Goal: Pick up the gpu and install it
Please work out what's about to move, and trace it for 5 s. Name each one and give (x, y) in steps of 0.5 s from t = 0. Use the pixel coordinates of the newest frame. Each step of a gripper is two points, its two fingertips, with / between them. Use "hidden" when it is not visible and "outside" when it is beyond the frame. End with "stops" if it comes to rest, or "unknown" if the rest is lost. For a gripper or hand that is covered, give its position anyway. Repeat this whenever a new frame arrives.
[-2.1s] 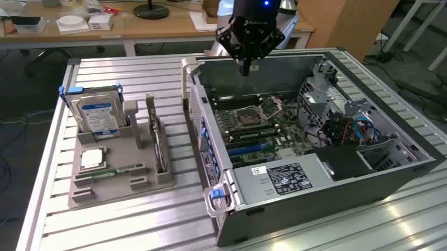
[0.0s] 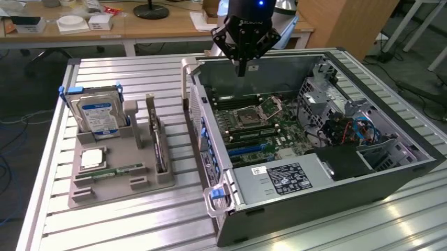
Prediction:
gripper: (239, 74)/(239, 74) (239, 74)/(238, 74) (238, 74)/(238, 74) (237, 74)/(237, 74) (235, 75)/(235, 75) (232, 75)/(231, 75) (229, 75)/(229, 75) (227, 75)/(226, 75) (224, 75)/(224, 75) (222, 76)/(222, 76) (220, 76)/(220, 76)

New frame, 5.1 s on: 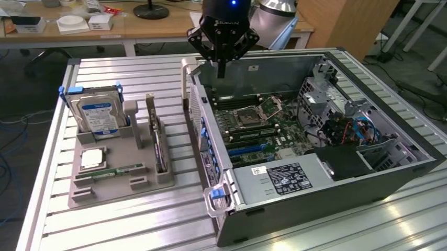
gripper: (219, 76)/(219, 76) (217, 76)/(217, 76) (215, 76)/(215, 76) (212, 76)/(212, 76) (210, 77)/(210, 77) (208, 77)/(207, 77) (205, 77)/(205, 77) (203, 77)/(203, 77) (201, 77)/(201, 77) (199, 78)/(199, 78) (197, 78)/(197, 78)

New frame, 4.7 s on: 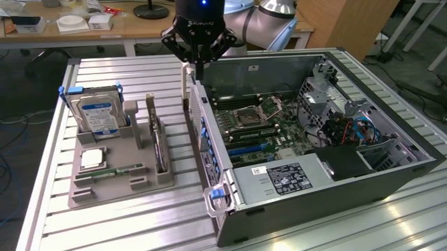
gripper: (198, 78)/(198, 78) (196, 78)/(196, 78) (194, 78)/(194, 78) (192, 78)/(192, 78) (191, 78)/(190, 78) (189, 79)/(189, 79) (187, 79)/(187, 79) (185, 79)/(185, 79) (183, 79)/(183, 79) stops

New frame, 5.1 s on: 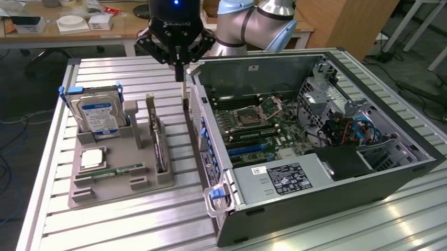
gripper: (179, 80)/(179, 80) (177, 80)/(177, 80) (174, 80)/(174, 80) (170, 80)/(170, 80) (165, 81)/(165, 81) (160, 81)/(160, 81) (156, 82)/(156, 82) (151, 82)/(151, 82) (149, 82)/(149, 82) stops

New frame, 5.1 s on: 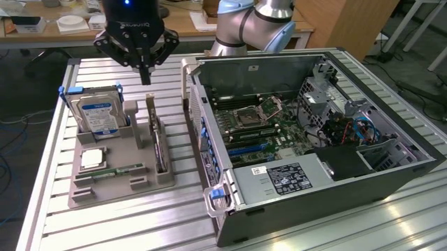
gripper: (146, 83)/(146, 83) (145, 83)/(145, 83) (144, 83)/(144, 83) (143, 83)/(143, 83) (143, 83)/(143, 83) (145, 84)/(141, 84) (151, 84)/(136, 85) (157, 83)/(129, 85) stops

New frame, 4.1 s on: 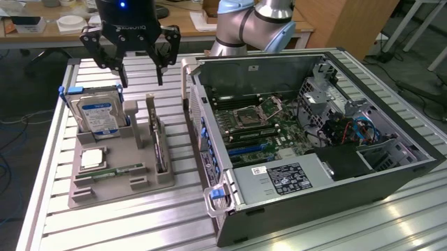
gripper: (159, 83)/(127, 85) (158, 83)/(127, 86) (159, 85)/(127, 88) (159, 86)/(127, 90) (159, 88)/(128, 91) (159, 89)/(128, 93) (159, 90)/(128, 94) (159, 91)/(129, 95) stops

